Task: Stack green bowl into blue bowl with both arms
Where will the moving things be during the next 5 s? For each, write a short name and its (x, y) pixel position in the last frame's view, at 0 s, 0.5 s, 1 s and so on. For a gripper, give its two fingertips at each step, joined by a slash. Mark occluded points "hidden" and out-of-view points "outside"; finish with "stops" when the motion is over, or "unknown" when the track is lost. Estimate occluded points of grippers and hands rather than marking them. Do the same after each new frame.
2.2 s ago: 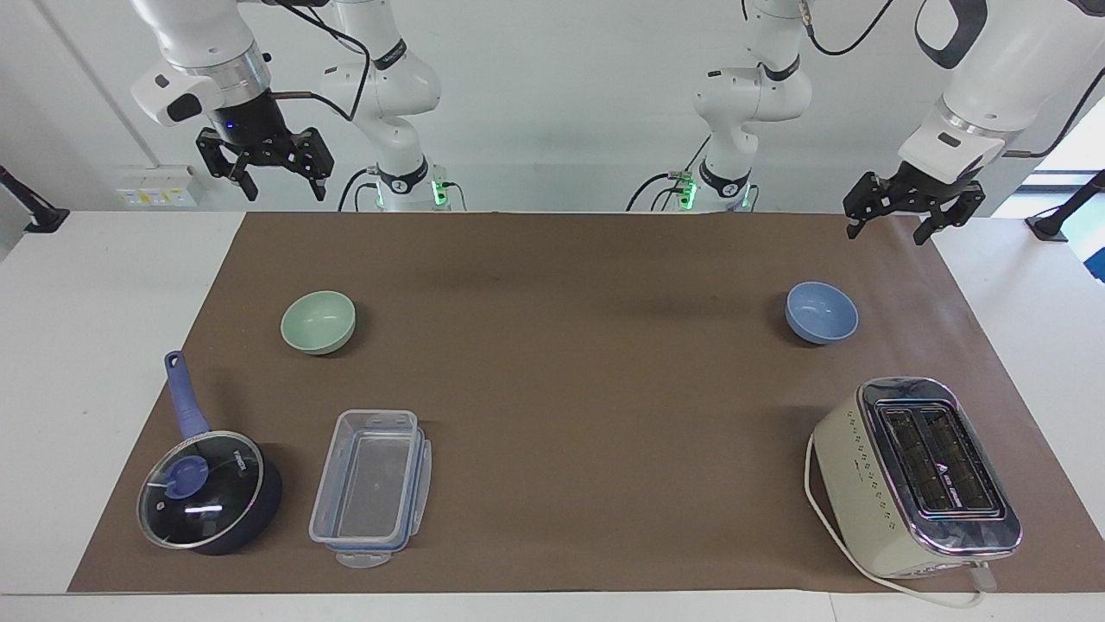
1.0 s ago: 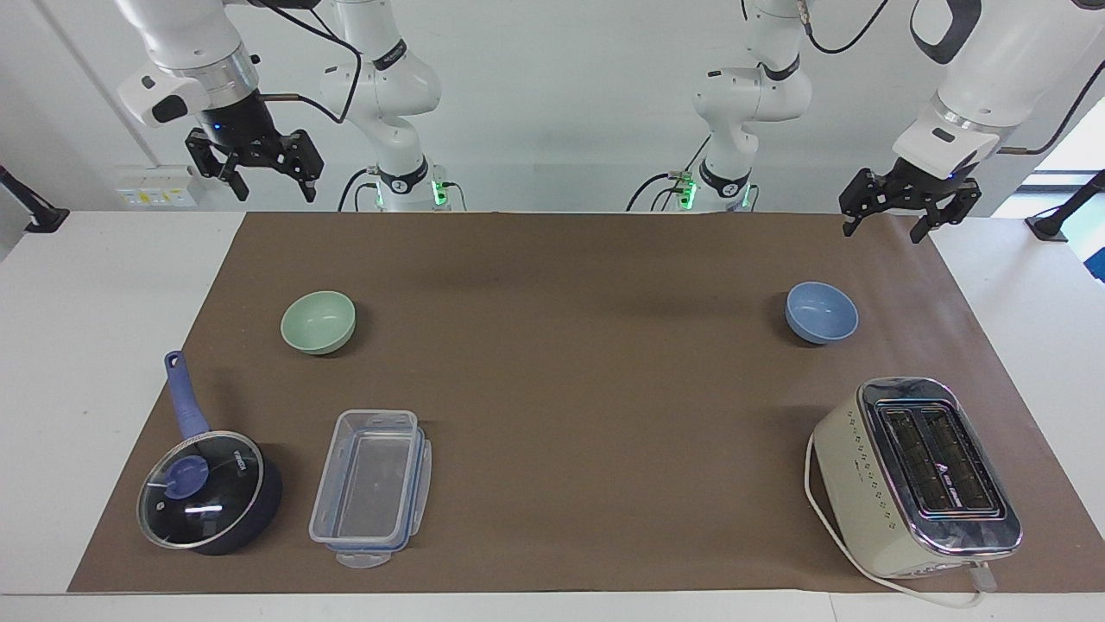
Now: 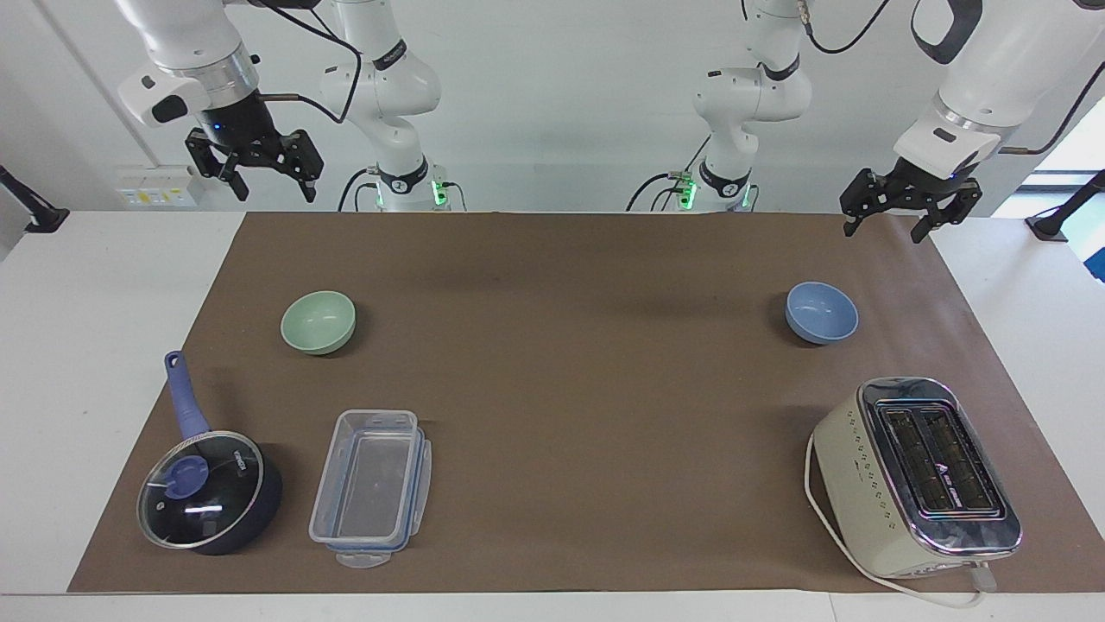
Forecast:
robot's left gripper: (853, 232)/(915, 237) (853, 232)/(915, 237) (853, 232)/(915, 238) (853, 232)/(915, 237) (853, 232)/(915, 237) (852, 232)/(913, 238) (840, 247)/(896, 253) (854, 270)/(906, 277) (860, 285)/(907, 292) (850, 302)/(892, 310) (842, 314)/(875, 319)

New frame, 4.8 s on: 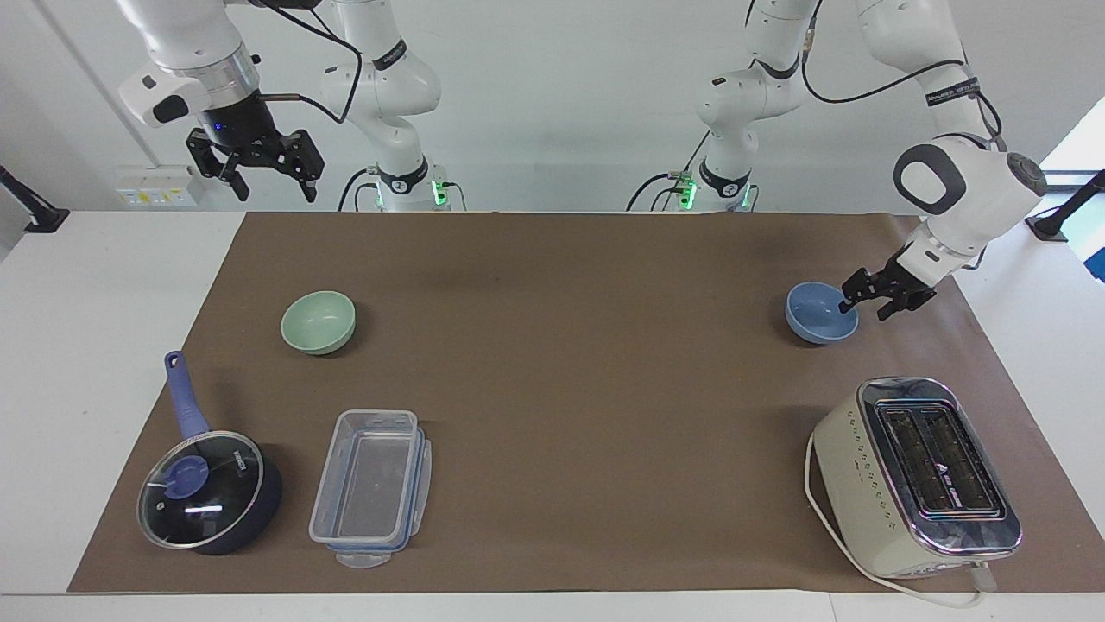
blue bowl: (822, 313) (822, 313) (820, 311) (779, 305) (684, 299) (602, 298) (569, 302) stops
robot's left gripper: (845, 311)/(881, 318) (837, 318)/(866, 322) (846, 320)/(847, 321) (828, 310)/(830, 310) (717, 304)/(719, 305) (621, 305)/(623, 305) (596, 305)/(598, 305) (590, 305)/(611, 306) (619, 305)/(663, 308) (710, 299)/(760, 307) (809, 274)/(867, 283)
robot's right gripper: (247, 197)/(310, 198) (247, 197)/(310, 198) (247, 197)/(310, 198) (247, 197)/(310, 198) (248, 196)/(310, 197) (248, 196)/(311, 198) (248, 198)/(311, 199) (250, 224)/(312, 225) (265, 287)/(321, 282) (256, 321)/(307, 314) (263, 327)/(311, 318)

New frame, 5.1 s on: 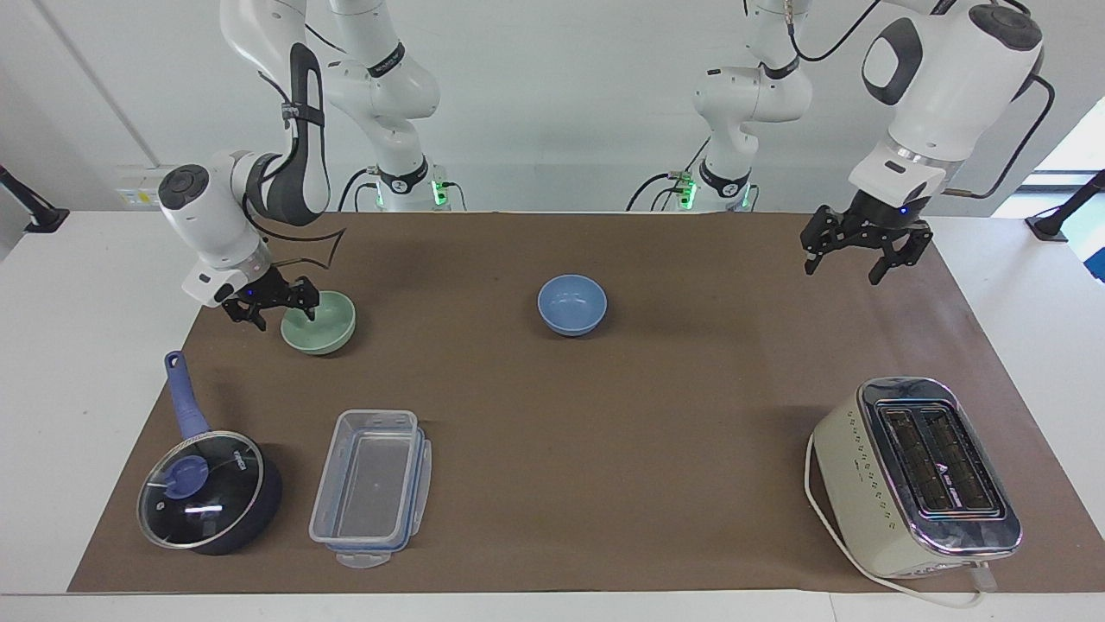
green bowl: (318, 323) (318, 323) (322, 313) (332, 289) (420, 279) (517, 286) (555, 290) (565, 288) (572, 287) stops
robot's left gripper: (814, 271)/(874, 279) (837, 261)/(900, 270) (842, 263)/(905, 271) (838, 257)/(900, 265) (840, 254)/(901, 263) (842, 250)/(902, 258) stops
robot's right gripper: (264, 328)/(311, 318) (281, 328)/(297, 325) (282, 326)/(284, 326) (291, 295)/(293, 295) (380, 284)/(383, 284) (480, 288)/(483, 287) (516, 291)/(519, 291) (528, 289)/(530, 289) (538, 289)/(540, 288) stops

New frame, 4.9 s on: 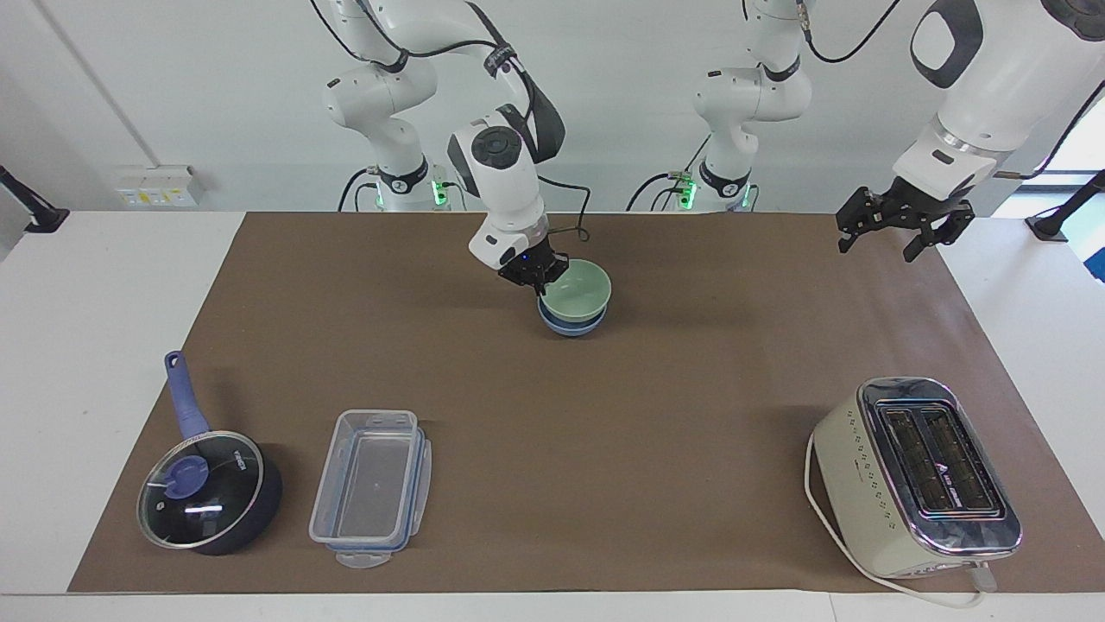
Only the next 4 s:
robot's right gripper: (540, 293)/(543, 293) (540, 295)/(541, 295) (539, 300)/(541, 300) (532, 300)/(550, 298) (487, 309)/(536, 306) (396, 296)/(449, 296) (327, 269)/(383, 271) (269, 225)/(328, 231) (269, 214)/(330, 220)

